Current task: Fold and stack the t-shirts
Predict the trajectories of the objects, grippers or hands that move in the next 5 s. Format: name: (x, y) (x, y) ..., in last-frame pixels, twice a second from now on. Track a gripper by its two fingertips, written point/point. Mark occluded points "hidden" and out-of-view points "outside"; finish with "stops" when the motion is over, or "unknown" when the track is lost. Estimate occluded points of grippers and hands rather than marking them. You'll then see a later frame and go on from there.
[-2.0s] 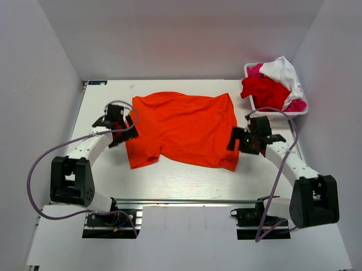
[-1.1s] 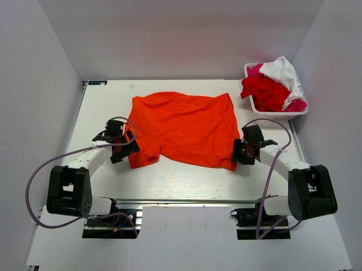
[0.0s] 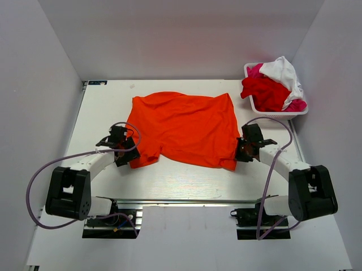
orange t-shirt: (182, 128) (182, 129) (183, 128) (180, 122) (172, 113) (171, 126) (173, 147) (177, 153) (176, 145) stops
robot's left gripper: (128, 163)/(139, 158) (137, 161)/(137, 161) (131, 158)/(131, 158) (111, 106)/(111, 106) (82, 69)/(82, 69) (56, 71)/(56, 71) (126, 90)/(126, 90) (140, 102)/(140, 102) (139, 94)/(139, 94) (138, 95)/(141, 95) (132, 104)/(147, 100)
robot's right gripper: (235, 159)/(235, 159) (237, 160)/(237, 160) (241, 162)/(241, 162) (247, 118)/(247, 118) (273, 85)/(273, 85) (304, 84)/(304, 84) (242, 106)/(242, 106) (232, 110)/(232, 110) (225, 99)/(235, 101) (222, 105)/(237, 108) (224, 115)/(236, 119)

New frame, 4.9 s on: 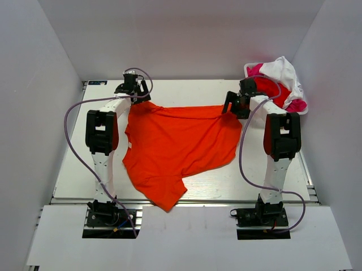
orange t-shirt: (176, 145) (176, 145) (176, 145) (176, 145) (176, 145) (176, 145) (176, 145) (176, 145) (176, 145) (176, 143) (182, 124)
robot's left gripper: (132, 103)/(147, 98) (128, 109)/(143, 105) (125, 104)/(140, 100) (125, 104)/(140, 99) (125, 104)/(140, 99) (125, 105)/(140, 100) (128, 106)/(142, 101) (137, 100)/(137, 100) (135, 99)/(136, 98) (136, 91)/(136, 91) (132, 78)/(132, 78)
robot's right gripper: (223, 113)/(236, 117) (227, 113)/(240, 116) (231, 114)/(244, 113) (231, 115)/(241, 114) (235, 113)/(239, 112) (234, 110)/(234, 110) (233, 107)/(233, 107) (233, 107)/(233, 107) (234, 106)/(234, 106) (235, 106)/(235, 106) (244, 77)/(244, 77)

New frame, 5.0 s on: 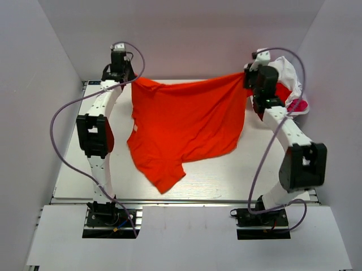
orange t-shirt: (183, 124) (178, 83) (175, 94) (171, 98) (168, 85) (164, 120) (163, 149) (176, 152) (178, 134) (175, 106) (172, 77)
robot's left gripper: (131, 75)/(131, 75) (89, 34)/(89, 34) (80, 33)/(80, 33) (92, 35)/(92, 35) (72, 34)/(72, 34) (47, 52)/(47, 52) (86, 67)/(86, 67) (126, 95)/(126, 95) (126, 76)/(126, 76) (111, 35)/(111, 35) (105, 16)/(105, 16)
robot's right gripper: (246, 73)/(246, 73) (275, 58)/(275, 58) (278, 59)/(278, 59) (269, 62)/(269, 62) (279, 70)/(279, 70) (293, 95)/(293, 95) (281, 106)/(281, 106) (251, 118)/(251, 118) (247, 98)/(247, 98) (253, 69)/(253, 69) (249, 52)/(249, 52)

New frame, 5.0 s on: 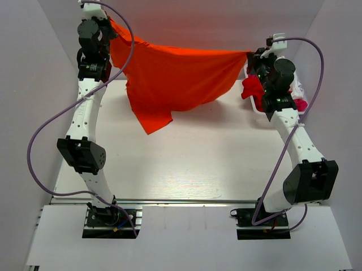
orange t-shirt: (172, 77) (169, 69) (167, 76) (170, 131) (176, 153) (178, 150) (176, 135) stops
robot's left gripper: (105, 16)/(105, 16) (94, 1)/(94, 1) (49, 7)/(49, 7) (55, 40)/(55, 40) (125, 97)/(125, 97) (130, 86)/(130, 86) (121, 78)/(136, 75) (122, 83)/(138, 81) (135, 140)/(151, 137) (132, 149)/(148, 145) (128, 153)/(143, 149)
robot's right gripper: (249, 52)/(249, 52) (256, 44)/(256, 44) (288, 55)/(288, 55) (293, 85)/(293, 85) (247, 118)/(247, 118) (237, 100)/(237, 100) (225, 87)/(240, 87) (221, 105)/(236, 104) (225, 151)/(241, 152) (221, 158)/(233, 159) (223, 152)/(223, 152)

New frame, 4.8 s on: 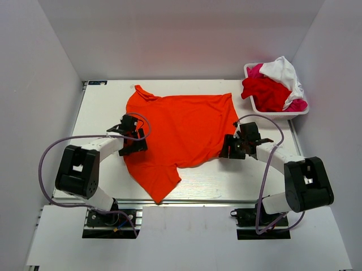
robot's right gripper: (219, 156)/(229, 157) (227, 152)/(227, 152) (238, 152)/(238, 152) (240, 157)/(244, 158) (242, 163)/(249, 165) (239, 162)/(247, 165) (233, 154)/(241, 157) (234, 160)/(235, 161) (224, 140)/(224, 140) (201, 131)/(210, 133) (210, 137)/(225, 137)

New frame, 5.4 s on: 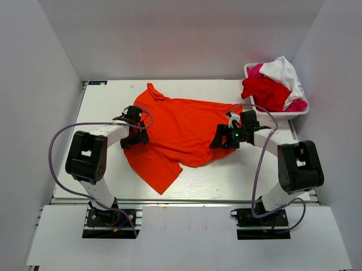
orange t-shirt: (179, 134) (179, 134) (180, 132) (182, 130) (182, 133) (183, 134) (182, 134) (182, 134) (183, 134) (185, 136) (188, 142)
robot's left gripper: (129, 148)/(144, 144) (129, 148)/(144, 144) (128, 149)/(143, 144) (128, 150)/(142, 144) (128, 150)/(143, 144) (126, 149)/(142, 143) (127, 136)/(144, 131) (150, 155)/(166, 156) (159, 173)/(174, 177) (168, 176)/(168, 176) (149, 177)/(149, 177)
robot's right gripper: (209, 147)/(221, 147) (209, 149)/(213, 149) (222, 147)/(222, 147) (236, 145)/(236, 145) (249, 149)/(250, 149) (254, 147)/(257, 149) (241, 156)/(244, 157) (234, 159)/(238, 159) (233, 156)/(233, 156) (237, 160)/(237, 160) (233, 196)/(234, 197)

